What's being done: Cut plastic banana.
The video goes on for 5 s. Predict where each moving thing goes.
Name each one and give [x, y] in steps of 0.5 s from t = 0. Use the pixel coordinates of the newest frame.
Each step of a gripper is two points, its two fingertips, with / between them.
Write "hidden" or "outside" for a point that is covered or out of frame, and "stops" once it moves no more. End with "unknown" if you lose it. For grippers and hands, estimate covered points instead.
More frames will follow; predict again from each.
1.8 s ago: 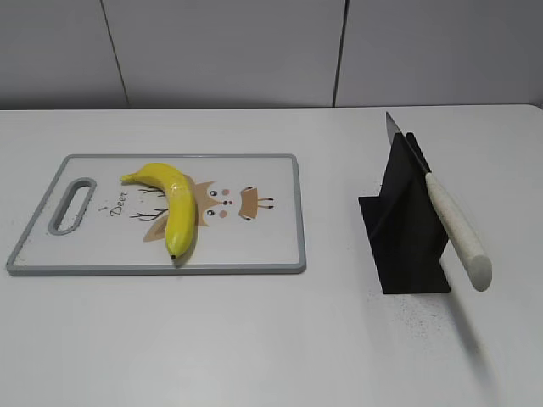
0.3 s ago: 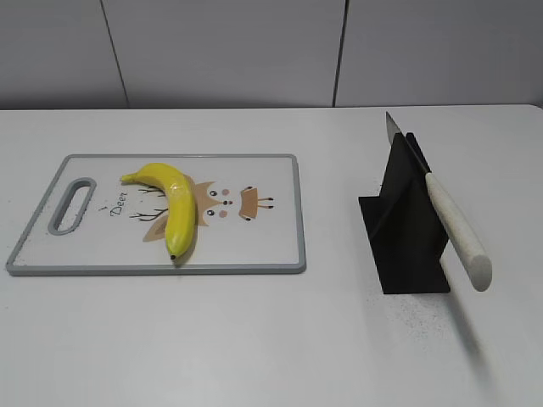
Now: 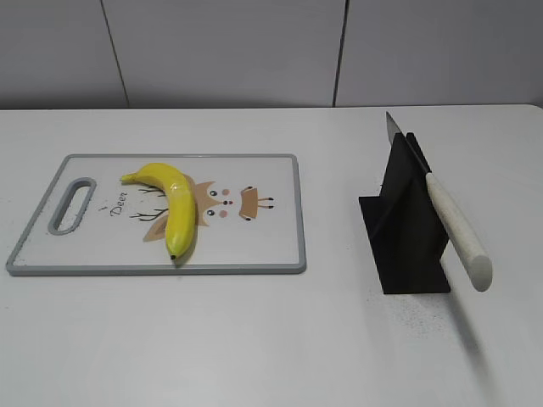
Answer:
white-handled knife: [434, 190] [434, 190] [434, 190] [434, 190] [434, 190] [437, 187] [452, 166] [469, 125] [452, 96] [418, 72] [367, 48]
robot's right gripper: outside outside [479, 189]/[530, 181] [442, 245]/[491, 234] [436, 265]/[480, 258] [448, 263]/[466, 262] [467, 227]/[487, 226] [496, 161]/[518, 161] [501, 157]/[519, 151] [497, 114]/[511, 104] [428, 84]/[438, 74]

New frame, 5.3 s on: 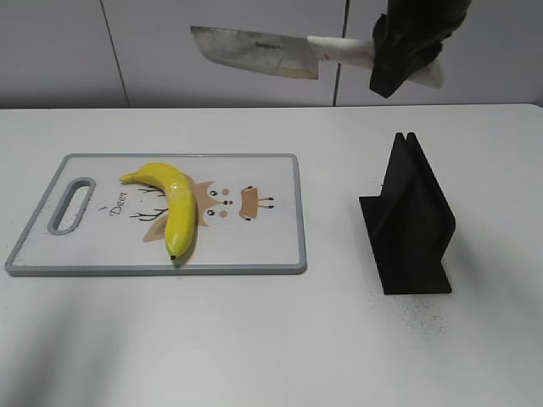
white-handled knife: [314, 57] [247, 93] [224, 102] [212, 106] [209, 127] [216, 167] [216, 171] [207, 148] [203, 117] [211, 95] [244, 42]
robot's left gripper: outside [13, 10]/[17, 66] [113, 81]/[108, 127] [118, 107]/[117, 121] [119, 118]/[119, 119] [143, 186]/[143, 188] [141, 180]/[141, 182] [129, 155]/[129, 157] [112, 118]/[112, 129] [95, 28]/[129, 68] outside
robot's right gripper: [382, 84]/[390, 74] [331, 111]/[332, 101] [303, 117]/[302, 108] [297, 122]/[297, 113] [292, 125]/[292, 115] [291, 191]/[291, 183] [290, 186]/[290, 177] [289, 160]/[288, 151] [295, 134]/[294, 125] [303, 113]/[303, 103] [316, 73]/[321, 64]

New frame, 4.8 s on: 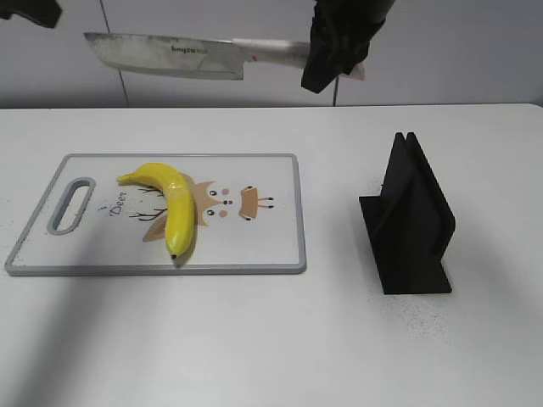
white-handled knife: [221, 58] [292, 8] [348, 25] [395, 69] [442, 109] [470, 148] [478, 141] [455, 166] [442, 187] [438, 197] [438, 198]
robot's left gripper: outside/[54, 21] outside outside outside stops
robot's right gripper: [309, 86]/[312, 76] [334, 47]/[345, 41] [377, 68]/[391, 65] [426, 145]/[442, 142] [471, 168]/[489, 165] [512, 217]/[532, 216] [504, 217]/[524, 218] [463, 231]/[481, 232] [454, 251]/[471, 251] [436, 256]/[489, 258] [442, 160]/[514, 155]

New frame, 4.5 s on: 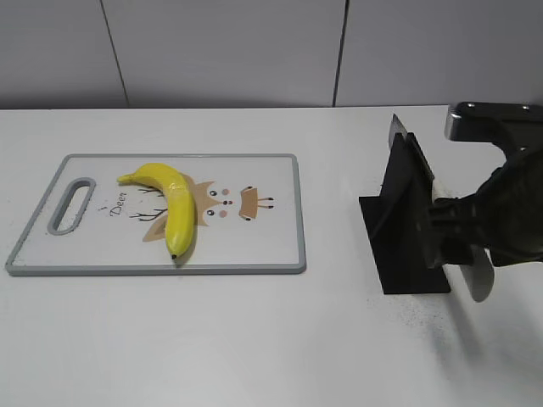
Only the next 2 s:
robot's right gripper: [434, 256]/[491, 258] [445, 156]/[518, 150] outside outside outside

